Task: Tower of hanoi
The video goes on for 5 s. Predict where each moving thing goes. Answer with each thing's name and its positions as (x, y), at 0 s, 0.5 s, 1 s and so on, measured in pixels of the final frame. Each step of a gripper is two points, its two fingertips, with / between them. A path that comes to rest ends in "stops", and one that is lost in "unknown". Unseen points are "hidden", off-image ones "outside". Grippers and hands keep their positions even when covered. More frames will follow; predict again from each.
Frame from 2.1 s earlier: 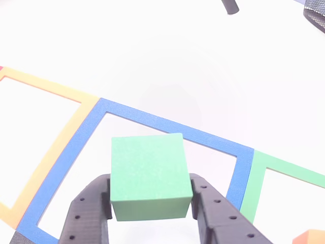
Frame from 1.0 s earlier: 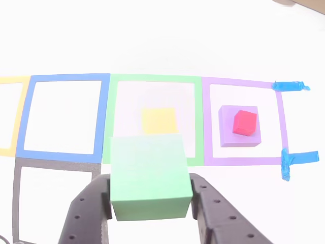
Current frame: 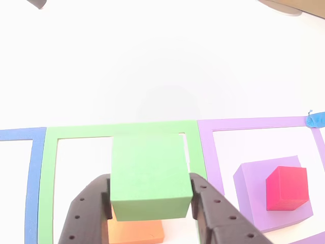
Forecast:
green cube: (150, 177) (150, 177) (150, 177) (150, 179) (149, 180) (139, 198) (109, 184) (96, 149) (79, 139) (35, 173) (1, 230)
red cube: (287, 188) (298, 171) (308, 154) (315, 155) (321, 160) (310, 177) (265, 159) (216, 124) (172, 108) (138, 127) (119, 178)
purple square block: (273, 194) (283, 182) (294, 170) (300, 171) (305, 176) (293, 190) (253, 168) (209, 130) (171, 112) (139, 133) (122, 186)
black robot gripper: (107, 176)/(191, 175) (107, 176)/(191, 175) (107, 176)/(191, 175) (99, 176)/(191, 175) (88, 177)/(190, 175) (59, 180)/(188, 175) (105, 179)/(187, 175) (151, 177)/(187, 175) (154, 177)/(187, 175) (125, 178)/(187, 175) (57, 180)/(187, 175)

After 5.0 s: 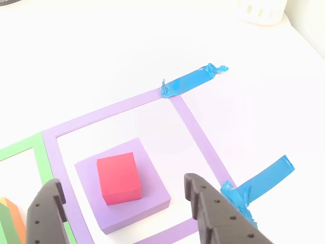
green cube: (1, 230) (0, 242) (0, 242) (8, 241) (20, 239) (32, 238) (116, 144) (146, 150) (163, 186) (160, 213) (149, 205)
red cube: (119, 178) (121, 179) (144, 173) (158, 173) (159, 177) (160, 181) stops
purple square block: (122, 186) (125, 189) (143, 185) (161, 188) (174, 196) (187, 203) (211, 129) (233, 143) (268, 179) (285, 202) (283, 196)
black robot gripper: (57, 180)/(187, 175) (61, 180)/(187, 175) (73, 178)/(189, 175) (92, 177)/(190, 175) (111, 176)/(190, 175) (129, 176)/(190, 175) stops

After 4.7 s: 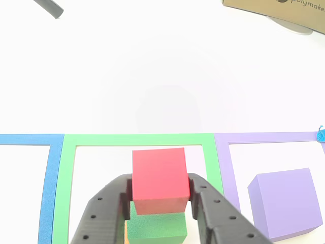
green cube: (156, 216) (145, 199) (150, 197) (150, 193) (142, 200) (120, 200) (92, 171) (63, 143) (15, 177) hidden hidden
red cube: (160, 181) (160, 181) (160, 181) (161, 181) (152, 189) (125, 192) (94, 165) (62, 139) (9, 174) hidden hidden
purple square block: (285, 204) (281, 190) (286, 190) (290, 186) (281, 191) (248, 184) (199, 148) (150, 111) (107, 142) (82, 185) (80, 206)
black robot gripper: (129, 176)/(190, 175) (129, 176)/(190, 175) (129, 176)/(190, 175) (116, 176)/(190, 175) (78, 178)/(189, 175) (59, 180)/(187, 175) (76, 179)/(187, 175) (93, 177)/(187, 175) (24, 187)/(187, 175) (0, 195)/(187, 175) (0, 195)/(187, 175)

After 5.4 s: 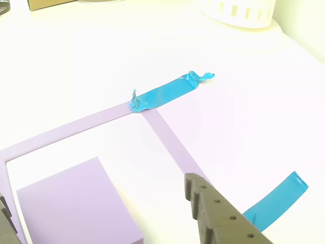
green cube: hidden hidden hidden hidden hidden hidden hidden (0, 243) hidden hidden (190, 166)
red cube: hidden hidden hidden hidden hidden hidden hidden hidden (67, 243) hidden (196, 166)
purple square block: (79, 221) (90, 213) (106, 201) (106, 192) (115, 190) (126, 188) (131, 187) stops
black robot gripper: (0, 195)/(187, 175) (0, 195)/(187, 175) (7, 192)/(187, 175) (21, 188)/(187, 175) (40, 183)/(187, 175) (58, 180)/(187, 175) (67, 179)/(188, 175) stops

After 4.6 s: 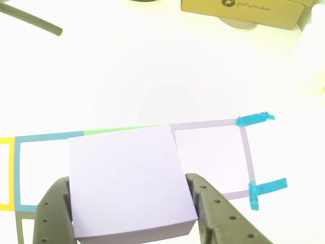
green cube: hidden (190, 166) (267, 208) hidden hidden hidden hidden hidden hidden (283, 215) (187, 102)
red cube: hidden (196, 166) (282, 213) hidden hidden hidden hidden hidden hidden (301, 215) (196, 99)
purple square block: (131, 186) (131, 186) (131, 186) (131, 186) (131, 186) (131, 186) (131, 184) (124, 171) (141, 192) (139, 185) (76, 92)
black robot gripper: (67, 178)/(188, 175) (67, 178)/(188, 175) (67, 178)/(188, 175) (67, 178)/(188, 175) (67, 178)/(188, 175) (67, 178)/(188, 175) (67, 178)/(188, 175) (60, 179)/(187, 175) (102, 178)/(187, 175) (140, 177)/(187, 175) (155, 177)/(187, 175)

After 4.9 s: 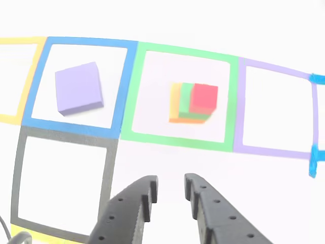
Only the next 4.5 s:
green cube: (194, 101) (159, 103) (122, 144) (126, 193) (125, 203) (120, 204) (128, 201) (136, 198) (144, 199) (150, 202)
red cube: (204, 99) (163, 99) (125, 137) (129, 186) (129, 195) (125, 193) (134, 190) (144, 186) (151, 184) (157, 182)
purple square block: (79, 89) (63, 106) (12, 155) (0, 196) (0, 203) (0, 203) (0, 201) (0, 198) stops
black robot gripper: (155, 177)/(187, 175) (155, 177)/(187, 175) (141, 177)/(187, 175) (95, 177)/(187, 175) (79, 178)/(187, 175) (72, 178)/(187, 175) (83, 178)/(187, 175) (94, 177)/(187, 175) (108, 176)/(188, 175) (124, 176)/(189, 175)

